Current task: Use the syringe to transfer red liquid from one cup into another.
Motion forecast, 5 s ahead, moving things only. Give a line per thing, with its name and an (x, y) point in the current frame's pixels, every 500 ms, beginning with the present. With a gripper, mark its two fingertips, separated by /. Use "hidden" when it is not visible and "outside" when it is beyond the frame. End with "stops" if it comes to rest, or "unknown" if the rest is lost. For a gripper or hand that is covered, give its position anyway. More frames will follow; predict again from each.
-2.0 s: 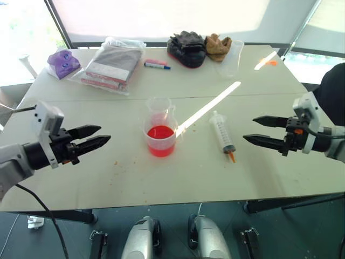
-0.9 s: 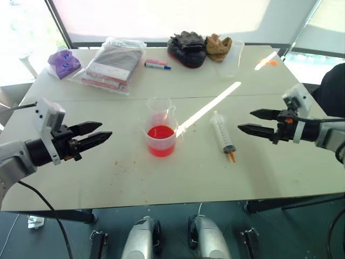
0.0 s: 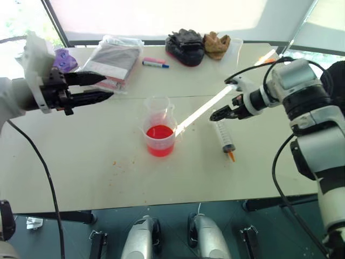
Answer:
clear syringe with orange tip: (223, 134) (222, 134) (223, 132) (220, 83) (207, 40) (180, 62) (153, 85) (151, 91) (151, 96) (151, 107) (150, 110)
left gripper: (114, 93)/(106, 78) (114, 105)/(105, 92) (114, 108)/(103, 97) (111, 100)/(100, 88) (112, 84)/(102, 73) (122, 77)/(114, 62) (132, 69)/(126, 52) (139, 59)/(131, 42) (146, 67)/(142, 49) (153, 83)/(148, 66) (152, 88)/(147, 70)
right gripper: (210, 119)/(212, 114) (207, 129)/(211, 125) (210, 131)/(213, 127) (211, 78)/(214, 76) (197, 34)/(202, 31) (169, 60)/(180, 54) (142, 86)/(157, 76) (140, 93)/(154, 83) (140, 97)/(154, 88) (141, 107)/(154, 97) (140, 110)/(153, 100)

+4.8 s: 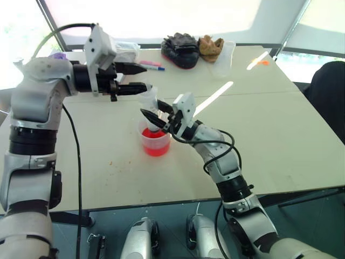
clear syringe with orange tip: (150, 110) (150, 112) (150, 110) (150, 107) (150, 104) (149, 104) (145, 105) (152, 91) (159, 76) (155, 49) (149, 58)
left gripper: (152, 87)/(147, 70) (151, 89)/(146, 72) (152, 83)/(146, 67) (153, 75)/(146, 59) (153, 70)/(146, 53) (151, 69)/(144, 53) (134, 84)/(128, 68) (118, 85)/(110, 71) (115, 88)/(107, 75) (113, 87)/(104, 74) (117, 47)/(104, 32)
right gripper: (140, 109)/(153, 99) (140, 111)/(153, 101) (140, 110)/(153, 100) (140, 108)/(153, 98) (140, 107)/(153, 97) (138, 108)/(152, 98) (135, 109)/(149, 99) (142, 96)/(156, 87) (148, 83)/(163, 74) (144, 51)/(160, 44) (139, 61)/(153, 53)

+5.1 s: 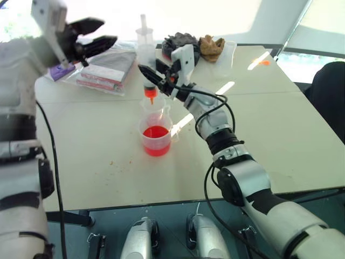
clear syringe with orange tip: (148, 62) (149, 67) (146, 70) (148, 75) (147, 79) (148, 82) (148, 79) (155, 58) (191, 56) (216, 124) (218, 130)
left gripper: (118, 38)/(105, 22) (144, 32)/(134, 14) (141, 35)/(133, 17) (146, 42)/(138, 24) (147, 50)/(140, 32) (148, 57)/(141, 39) (145, 60)/(138, 43) (127, 65)/(120, 51) (117, 81)/(107, 71) (137, 116)/(128, 107) (135, 122)/(125, 113)
right gripper: (138, 65)/(151, 57) (139, 70)/(152, 63) (137, 72)/(150, 65) (139, 78)/(151, 70) (138, 81)/(150, 72) (138, 82)/(150, 74) (138, 79)/(151, 70) (144, 58)/(159, 50) (179, 58)/(192, 50) (206, 120)/(210, 117) (207, 127)/(211, 125)

